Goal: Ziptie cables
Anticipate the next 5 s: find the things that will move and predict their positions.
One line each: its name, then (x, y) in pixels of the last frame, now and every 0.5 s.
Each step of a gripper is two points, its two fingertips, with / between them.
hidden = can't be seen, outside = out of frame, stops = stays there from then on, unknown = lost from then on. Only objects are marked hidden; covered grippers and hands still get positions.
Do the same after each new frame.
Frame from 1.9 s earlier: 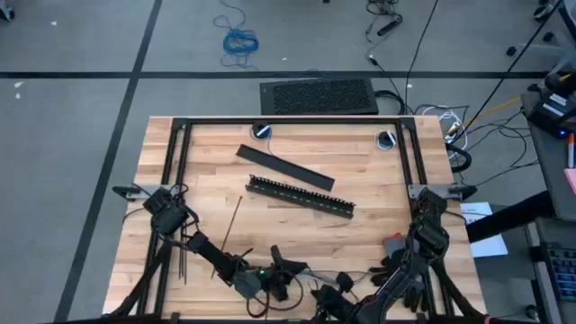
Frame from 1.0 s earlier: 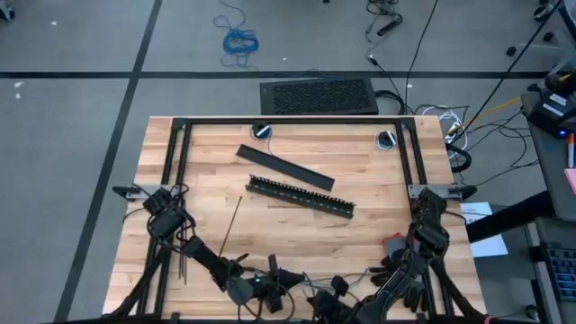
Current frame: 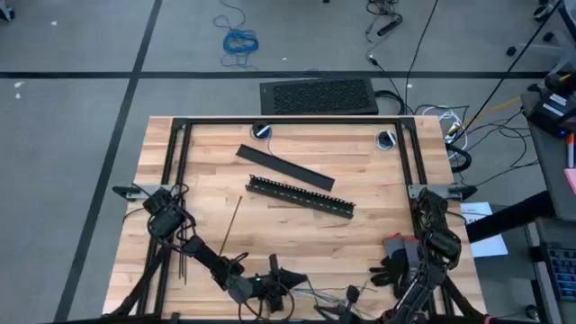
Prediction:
black zip tie: (312, 288) (312, 278) (309, 275) (309, 277) (308, 279) (307, 279) (307, 279) (308, 279) (308, 277) stops
right gripper: (314, 308)/(316, 306) (309, 298)/(310, 296) (306, 294)/(307, 292) stops

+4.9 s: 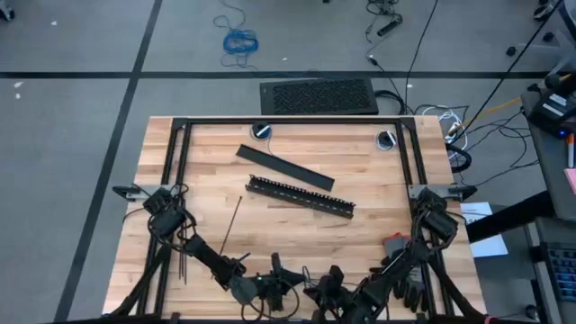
right gripper: (302, 292)/(303, 290) (301, 289)/(302, 287) (300, 286)/(301, 284) (300, 285)/(302, 281) (304, 296)/(307, 285) (307, 290)/(311, 276) (304, 280)/(307, 271) (302, 275)/(303, 269) (300, 265)/(300, 262) (299, 258)/(300, 257) (300, 259)/(301, 257)

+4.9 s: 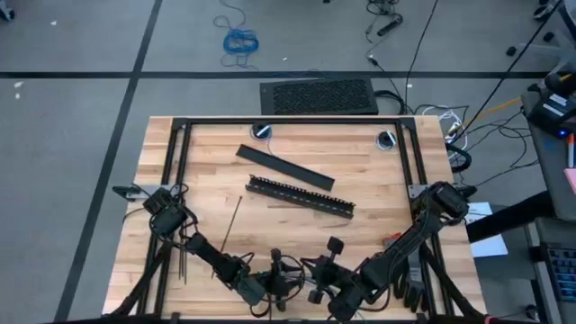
bundle of cables: (311, 282) (310, 281) (309, 281) (309, 281) (309, 279) (308, 276) (308, 271) stops
black zip tie: (302, 270) (302, 269) (301, 269) (300, 266) (298, 264) (298, 262) (299, 259) (301, 258) stops
left gripper: (301, 268)/(302, 281) (298, 263)/(301, 275) (296, 258)/(300, 269) (297, 256)/(302, 268) (299, 254)/(303, 264) (300, 257)/(303, 262) stops
right gripper: (300, 259)/(301, 257) (301, 257)/(302, 254) (303, 254)/(304, 251) (301, 251)/(301, 248) (298, 250)/(300, 248) (298, 249)/(300, 247) (300, 246)/(301, 244) (304, 250)/(306, 247) (310, 258)/(313, 254) (306, 262)/(311, 252) (300, 260)/(305, 248)

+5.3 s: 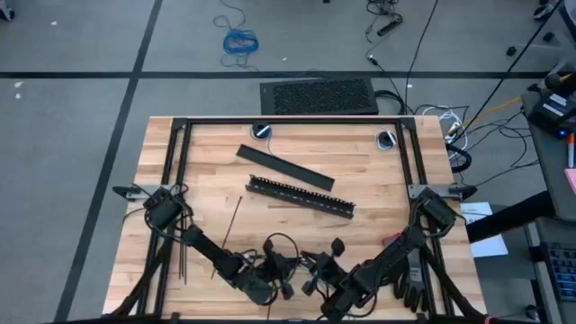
black zip tie: (301, 257) (301, 254) (303, 248) (305, 242) (305, 242) (304, 241) (304, 241) (305, 248) (306, 251) (310, 249) (311, 247)
left gripper: (301, 258)/(301, 261) (301, 255)/(302, 257) (302, 251)/(303, 253) (302, 247)/(303, 249) (302, 246)/(303, 249) (302, 245)/(303, 248) (301, 245)/(302, 248) (304, 248)/(305, 251) stops
right gripper: (300, 257)/(301, 251) (300, 257)/(303, 243) (303, 256)/(311, 246) (307, 255)/(319, 248) (306, 252)/(316, 245) (305, 250)/(314, 241) (304, 248)/(311, 237) (305, 249)/(311, 241) stops

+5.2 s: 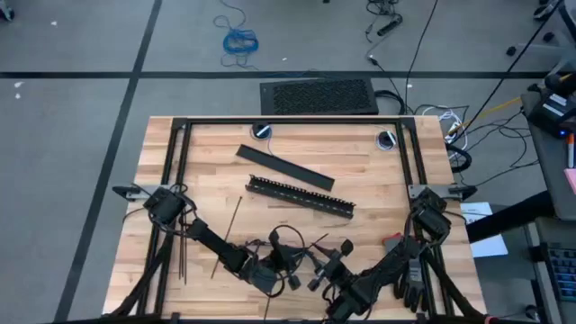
right gripper: (306, 250)/(312, 243) (306, 247)/(310, 243) (305, 242)/(307, 239) (305, 242)/(308, 239) (306, 250)/(313, 244) (305, 250)/(313, 240) (311, 255)/(318, 247) (317, 261)/(323, 254) (320, 261)/(326, 256) (308, 245)/(318, 240) (305, 238)/(317, 233)

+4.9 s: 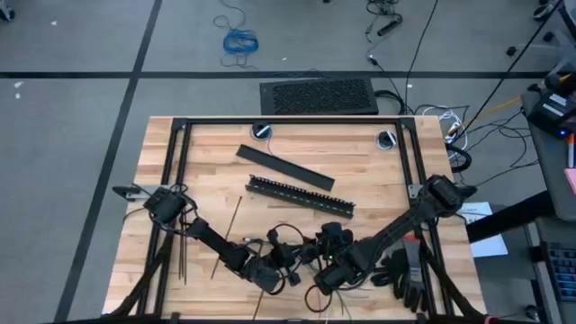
right gripper: (303, 238)/(316, 233) (311, 239)/(320, 232) (314, 236)/(318, 232) (315, 232)/(318, 230) (311, 236)/(314, 234) (312, 242)/(315, 241) (314, 249)/(317, 247) (312, 248)/(315, 246) stops

